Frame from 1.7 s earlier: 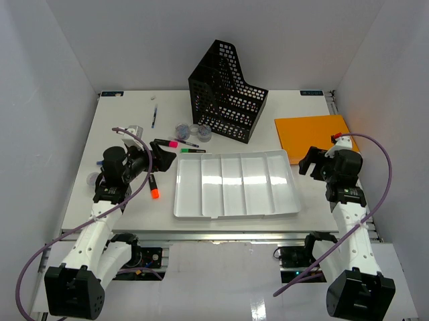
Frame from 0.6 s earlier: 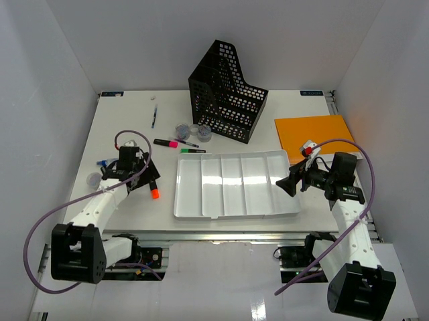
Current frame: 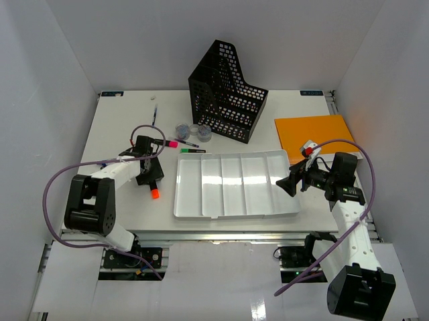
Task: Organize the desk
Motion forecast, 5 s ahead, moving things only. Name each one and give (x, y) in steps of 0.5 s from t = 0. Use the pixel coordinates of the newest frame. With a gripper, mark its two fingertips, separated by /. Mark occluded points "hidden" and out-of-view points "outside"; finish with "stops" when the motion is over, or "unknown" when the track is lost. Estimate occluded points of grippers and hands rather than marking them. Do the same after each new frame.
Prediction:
orange highlighter: (153, 186) (165, 177) (176, 168) (181, 173) (187, 180) (191, 184) stops
pink highlighter: (166, 143) (166, 143) (166, 143) (166, 143) (166, 143) (164, 144) (160, 146) (156, 147) (163, 151) (182, 168) (196, 183)
robot's left gripper: (148, 183)/(160, 178) (151, 181)/(157, 179) (176, 160)/(181, 159) (181, 170)/(196, 167) (157, 141)/(166, 129) (158, 145)/(166, 133) (158, 149)/(165, 139) (158, 149)/(161, 145) (156, 142)/(161, 139) (187, 171)/(194, 170) (178, 163)/(195, 163)
robot's right gripper: (276, 181)/(289, 168) (276, 181)/(289, 168) (276, 181)/(289, 168) (276, 181)/(289, 167) (276, 181)/(289, 167) (277, 181)/(290, 167) (277, 181)/(290, 168) (277, 181)/(291, 167) (278, 181)/(291, 167) (276, 183)/(288, 168) (254, 179)/(260, 160)

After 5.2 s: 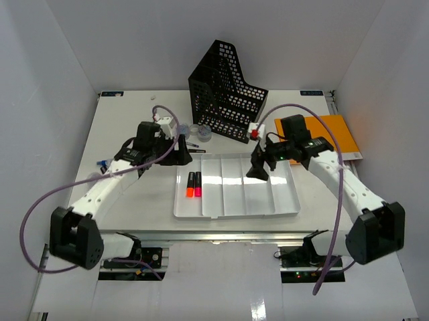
purple pen: (185, 142) (185, 142) (185, 142) (185, 142) (184, 144) (182, 146) (177, 137) (199, 158) (218, 174) (216, 178) (207, 185)
robot's left gripper: (174, 158)/(191, 159) (147, 151)/(167, 151) (144, 159)/(164, 157) (144, 160)/(164, 158) (144, 160)/(164, 158) (143, 160)/(163, 159) (143, 160)/(163, 159) (142, 160)/(162, 158) (142, 159)/(162, 158) (142, 160)/(162, 159) (152, 159)/(171, 156)
robot's right gripper: (246, 174)/(251, 155) (195, 148)/(199, 131) (185, 142)/(190, 131) (186, 148)/(190, 138) (188, 148)/(189, 144) (187, 148)/(187, 147) (180, 140)/(181, 139) (197, 152)/(197, 151) (225, 179)/(226, 179) (219, 178)/(221, 177) (207, 185)/(220, 178)

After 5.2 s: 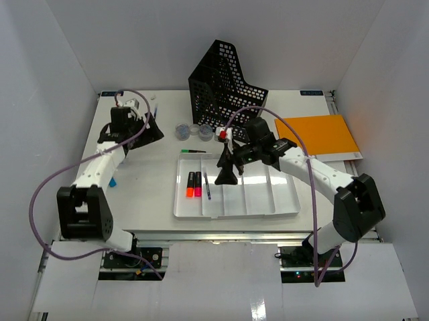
blue pen: (154, 116) (154, 116) (157, 116) (157, 119) (157, 131) (186, 157) (211, 182) (214, 187) (216, 187) (216, 187) (218, 191)
robot's left gripper: (147, 141)/(163, 135) (146, 120)/(158, 116) (149, 117)/(157, 116) (156, 118)/(157, 118) (155, 131)/(156, 131) (195, 175)/(196, 175) (210, 182)/(211, 182) (205, 179)/(221, 176) (179, 155)/(198, 154) (157, 156)/(178, 155) (152, 162)/(173, 161)
robot's right gripper: (214, 183)/(217, 167) (241, 185)/(240, 166) (244, 184)/(243, 165) (245, 183)/(245, 164) (251, 179)/(253, 161) (255, 178)/(258, 161) (259, 174)/(264, 158) (262, 173)/(267, 157) (246, 168)/(245, 148) (235, 158)/(231, 144) (231, 158)/(231, 157)

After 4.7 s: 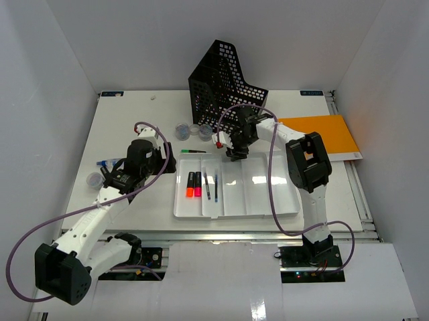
orange highlighter: (190, 185) (193, 193) (195, 205) stops
pink highlighter: (198, 184) (200, 193) (203, 204) (203, 206) (203, 206) (203, 206) (203, 206) (203, 206) hidden hidden hidden
purple pen: (207, 185) (210, 194) (212, 204) (212, 206) (212, 206) (212, 206) (212, 206) (212, 206) hidden hidden hidden
blue pen: (216, 187) (219, 195) (222, 204) stops
green highlighter: (193, 153) (193, 153) (193, 153) (193, 153) (193, 153) (193, 153) (195, 158) (204, 181) (201, 206) (195, 213) (191, 217)
white compartment tray: (236, 185) (239, 191) (242, 200) stops
robot's left gripper: (154, 161)/(175, 160) (152, 162)/(173, 161) (152, 162)/(173, 161) (151, 162)/(172, 160) (140, 158)/(161, 155) (137, 157)/(159, 154) (136, 158)/(158, 154) (134, 162)/(155, 156) (141, 175)/(160, 166) (141, 180)/(158, 168) (117, 178)/(129, 166)
robot's right gripper: (232, 161)/(229, 153) (232, 165)/(232, 164) (231, 172)/(231, 172) (222, 163)/(221, 148) (195, 161)/(198, 145) (193, 160)/(196, 148) (194, 159)/(195, 154) (212, 177)/(209, 171) (206, 208)/(200, 205) (202, 213)/(184, 208) (220, 180)/(211, 164)

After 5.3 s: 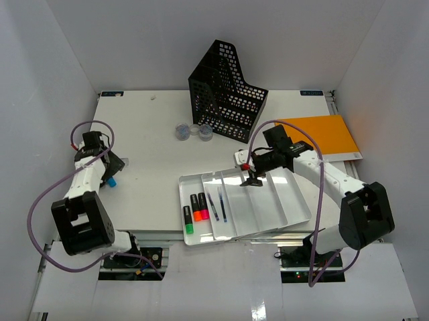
blue highlighter: (108, 177) (108, 177) (108, 177) (112, 177) (130, 178) (166, 186) (187, 204) (190, 211) stops
robot's left gripper: (106, 182)/(119, 170) (104, 177)/(118, 165) (101, 181)/(115, 169) (108, 179)/(113, 175) (130, 178)/(134, 173) (173, 195)/(177, 191) (187, 208)/(193, 206) (183, 201)/(201, 196) (168, 186)/(186, 183) (160, 186)/(179, 182) (160, 186)/(179, 181)
robot's right gripper: (239, 185)/(234, 167) (247, 182)/(245, 164) (250, 181)/(250, 163) (251, 182)/(251, 164) (252, 184)/(251, 165) (252, 187)/(251, 168) (252, 188)/(252, 170) (237, 177)/(240, 160) (191, 144)/(206, 133) (196, 131)/(216, 128) (197, 134)/(216, 132)

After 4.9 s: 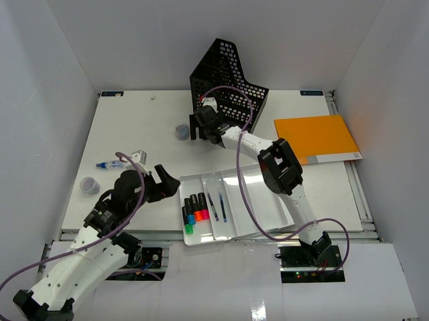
clear paper clip jar: hidden hidden hidden (215, 151) (227, 174) (232, 181) stops
clear paper clip jar: (182, 132) (182, 132) (182, 132) (182, 132) (182, 132) (182, 132) (182, 132) (182, 132) hidden (194, 151) (227, 194)
robot's left gripper: (160, 186)/(179, 182) (160, 186)/(179, 181) (162, 185)/(181, 180) (173, 175)/(192, 171) (167, 153)/(186, 149) (174, 140)/(193, 138) (175, 137)/(194, 135) (177, 132)/(193, 131) (177, 137)/(188, 137) (188, 150)/(198, 150) (221, 202)/(230, 206)
robot's right gripper: (196, 133)/(215, 131) (201, 132)/(213, 131) (204, 140)/(216, 138) (207, 156)/(214, 146) (230, 188)/(233, 176) (230, 186)/(234, 174) (234, 184)/(238, 172) (241, 176)/(248, 158) (248, 173)/(255, 154) (257, 173)/(266, 155) (263, 169)/(273, 150)

